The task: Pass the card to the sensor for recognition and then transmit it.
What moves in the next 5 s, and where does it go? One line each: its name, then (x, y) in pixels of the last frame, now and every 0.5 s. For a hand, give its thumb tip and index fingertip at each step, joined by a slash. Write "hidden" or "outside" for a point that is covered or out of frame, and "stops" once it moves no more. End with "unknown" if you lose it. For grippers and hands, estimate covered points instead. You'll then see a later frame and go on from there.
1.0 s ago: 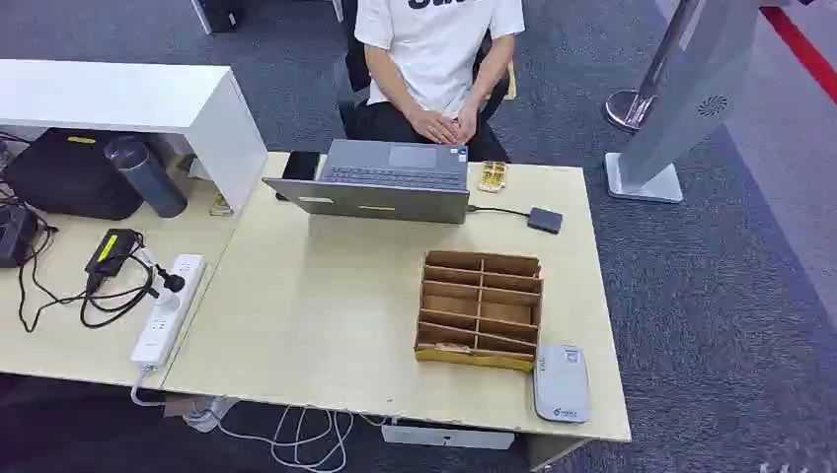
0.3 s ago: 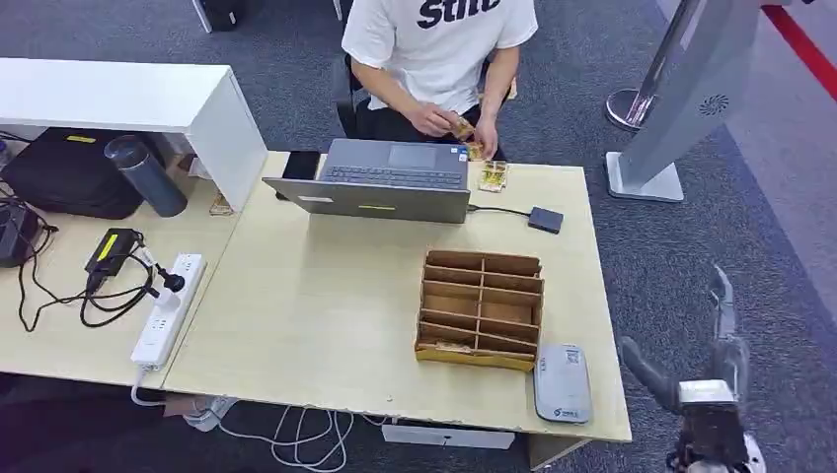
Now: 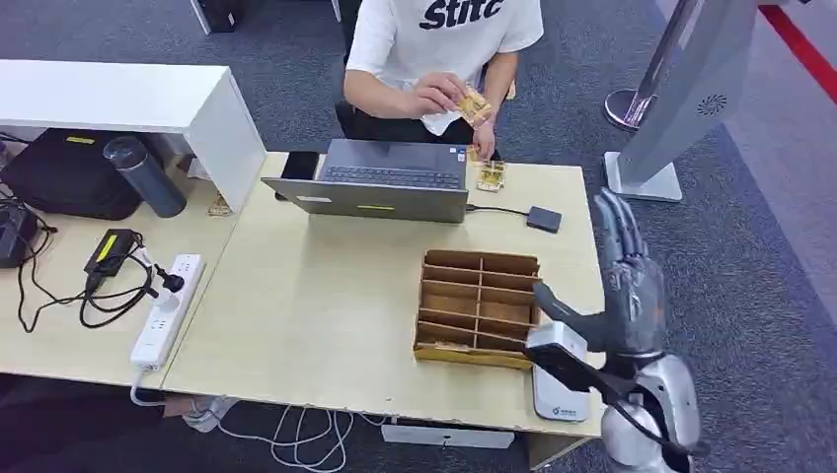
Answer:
yellow patterned card: (475, 106) (497, 180) (498, 179) (476, 202) (497, 252) (573, 310) (593, 333) (585, 340) (567, 329) (524, 256) (481, 183)
yellow patterned card: (477, 152) hidden hidden hidden (520, 196) (507, 319) (507, 351) stops
human hand on the left: (456, 99)/(468, 93) (479, 155)/(488, 162) (477, 158)/(488, 159) (493, 122)/(504, 124) (516, 183)/(527, 189) (508, 302)/(517, 311) (505, 341)/(513, 351) (505, 225)/(519, 237) (501, 108)/(518, 122) (483, 126)/(483, 145) (465, 144)/(449, 168)
human hand on the right: (476, 142)/(481, 158) (492, 146)/(494, 159) (490, 138)/(496, 150) (503, 123)/(496, 144) (508, 132)/(506, 147) (509, 146)/(507, 158) (511, 150)/(510, 161) (500, 138)/(499, 150) (487, 125)/(486, 138) (483, 124)/(486, 136) (478, 123)/(485, 134)
five-fingered robot hand: (538, 286)/(600, 196) (492, 210)/(505, 118) (489, 189)/(488, 159) (472, 208)/(476, 183) (497, 255)/(501, 235) (571, 313)/(577, 295) (590, 334)/(597, 317) (581, 341)/(589, 323) (563, 331)/(571, 312) (522, 259)/(526, 237) (480, 188)/(482, 163)

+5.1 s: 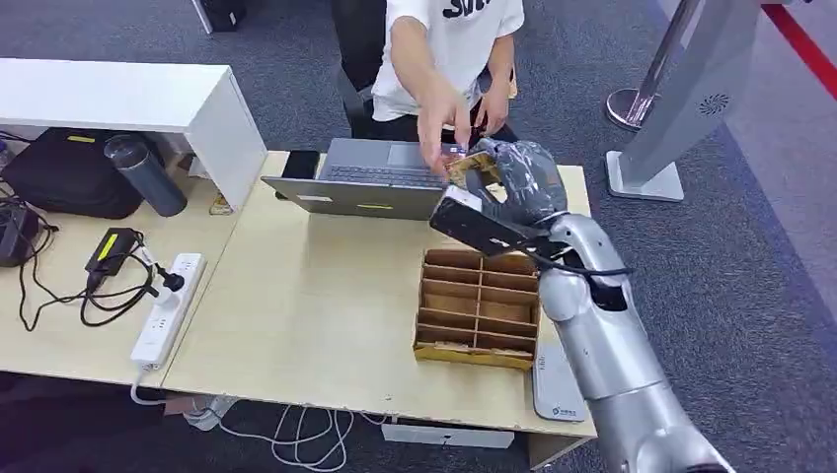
yellow patterned card: (472, 169) hidden hidden hidden hidden (442, 93) (497, 149) (493, 175) stops
yellow patterned card: (509, 354) (509, 354) (509, 354) (509, 354) (509, 354) (509, 354) (509, 354) (514, 340) (505, 273) (466, 207) (428, 141)
human hand on the left: (462, 148)/(442, 172) (441, 120)/(427, 138) (421, 93)/(412, 104) (421, 86)/(414, 97) (425, 84)/(420, 97) (429, 83)/(426, 98) (430, 86)/(430, 103) (420, 97)/(420, 116) (408, 94)/(415, 112) (416, 107)/(411, 122) (425, 119)/(407, 133)
human hand on the right: (477, 123)/(485, 133) (471, 116)/(476, 130) (465, 110)/(466, 126) (461, 103)/(461, 121) (457, 95)/(458, 114) (453, 88)/(455, 108) (485, 145)/(506, 152) (479, 174)/(505, 180) (471, 99)/(480, 112) (471, 117)/(478, 130) (471, 135)/(476, 148)
five-fingered robot hand: (472, 174)/(473, 148) (445, 203)/(446, 141) (417, 232)/(419, 135) (438, 273)/(437, 178) (470, 318)/(467, 234) (502, 362)/(498, 289) (510, 361)/(513, 333) (510, 349)/(506, 331) (504, 282)/(497, 265) (455, 247)/(451, 209) (407, 211)/(404, 154)

